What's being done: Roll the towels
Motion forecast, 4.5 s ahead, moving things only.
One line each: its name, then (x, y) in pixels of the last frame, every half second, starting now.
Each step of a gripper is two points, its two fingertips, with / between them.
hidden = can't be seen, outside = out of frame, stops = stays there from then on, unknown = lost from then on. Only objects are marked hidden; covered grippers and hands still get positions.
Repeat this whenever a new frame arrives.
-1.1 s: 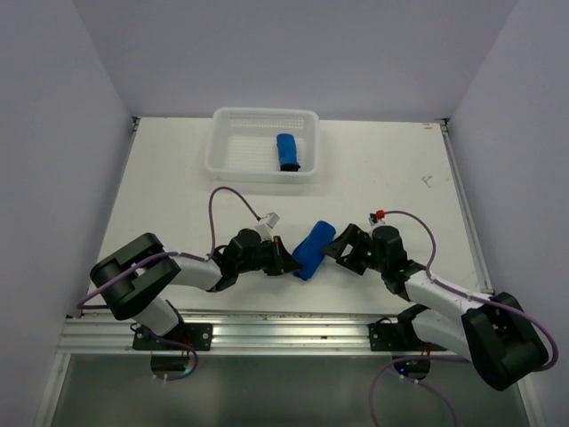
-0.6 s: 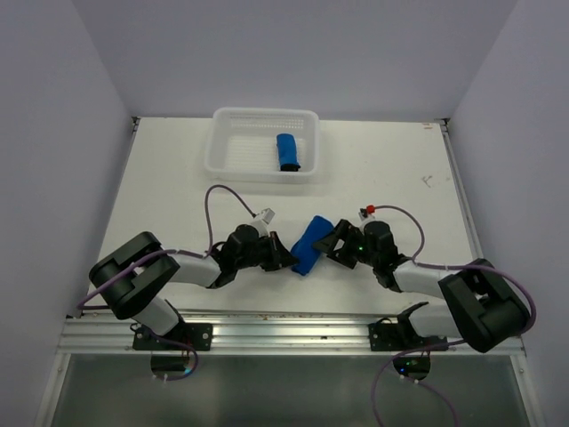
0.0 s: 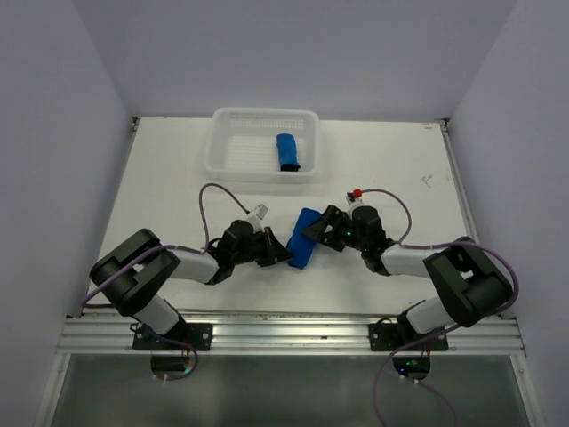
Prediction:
rolled blue towel: (304, 238) (300, 235) (297, 234) (294, 226) (286, 207) (274, 184) (262, 162) (255, 149) stops
robot's left gripper: (292, 256)/(293, 256) (289, 254)/(289, 254) (287, 252)/(287, 251) (276, 248)/(285, 246) (230, 200)/(248, 200) (212, 205)/(233, 204) (207, 204)/(228, 204) (209, 205)/(231, 205) (207, 205)/(232, 205) (193, 192)/(222, 192)
robot's right gripper: (302, 230)/(315, 237) (294, 232)/(311, 237) (290, 230)/(304, 233) (291, 229)/(299, 231) (275, 186)/(283, 187) (241, 123)/(247, 125) (255, 148)/(261, 151) (254, 146)/(269, 154) (261, 133)/(282, 139) (326, 135)/(358, 137)

